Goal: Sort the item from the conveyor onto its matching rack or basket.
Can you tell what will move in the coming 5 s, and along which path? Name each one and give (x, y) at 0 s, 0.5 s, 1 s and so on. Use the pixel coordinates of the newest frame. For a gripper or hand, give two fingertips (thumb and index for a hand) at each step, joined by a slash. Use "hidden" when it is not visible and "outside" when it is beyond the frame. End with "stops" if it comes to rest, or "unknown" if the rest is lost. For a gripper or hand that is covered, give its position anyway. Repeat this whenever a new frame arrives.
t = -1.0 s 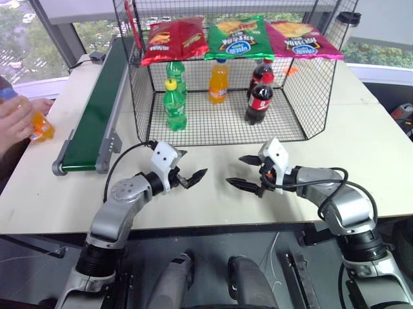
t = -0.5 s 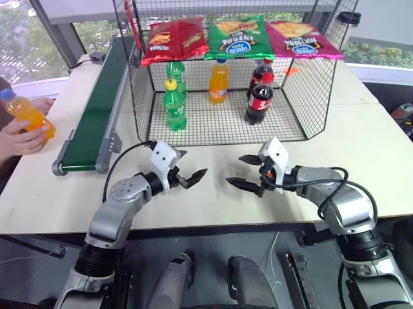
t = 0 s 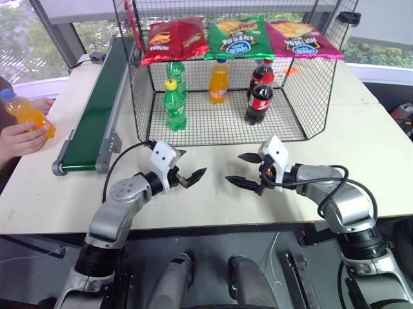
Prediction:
orange soda bottle: (30, 117) (31, 115) (105, 27) (107, 36) (104, 49) (94, 65) (86, 83) (74, 107) (59, 134) (66, 124) (157, 127)
left gripper: (187, 151)/(206, 168) (186, 152)/(206, 169) (186, 152)/(206, 169) (186, 151)/(206, 168) (168, 145)/(192, 162) (106, 142)/(135, 148) (59, 148)/(91, 146) (58, 146)/(91, 144) (57, 143)/(90, 142) (67, 131)/(100, 131) (156, 136)/(181, 145)
right gripper: (237, 156)/(225, 177) (237, 156)/(225, 178) (237, 156)/(225, 178) (236, 157)/(224, 178) (231, 152)/(220, 176) (220, 147)/(211, 174) (213, 145)/(204, 173) (214, 145)/(205, 173) (215, 145)/(206, 173) (216, 145)/(207, 173) (219, 144)/(209, 171)
hand on the left: (35, 124)/(46, 128) (40, 122)/(49, 127) (108, 23)/(118, 31) outside outside outside outside outside outside outside outside

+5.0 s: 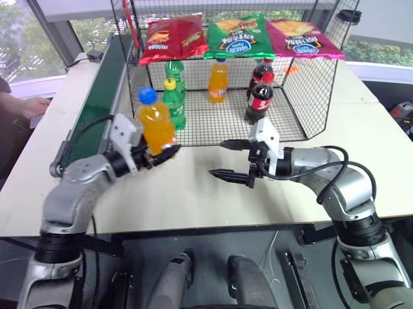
orange soda bottle: (157, 127) (196, 149) (211, 157) (212, 152) (213, 145) (219, 123) (222, 106) (219, 104) (223, 110) stops
left gripper: (156, 136)/(181, 145) (197, 155)/(213, 170) (212, 163)/(226, 179) (211, 159)/(229, 177) (207, 154)/(226, 174) (187, 143)/(207, 161) (173, 136)/(199, 148) (174, 142)/(201, 153) (174, 142)/(201, 153) (174, 142)/(201, 153) (178, 145)/(203, 157)
right gripper: (219, 144)/(209, 171) (220, 138)/(210, 166) (217, 134)/(207, 163) (216, 134)/(206, 157) (217, 131)/(206, 149) (224, 111)/(211, 124) (229, 96)/(214, 105) (227, 94)/(211, 102) (231, 91)/(208, 102) (231, 85)/(207, 96) (244, 113)/(224, 131)

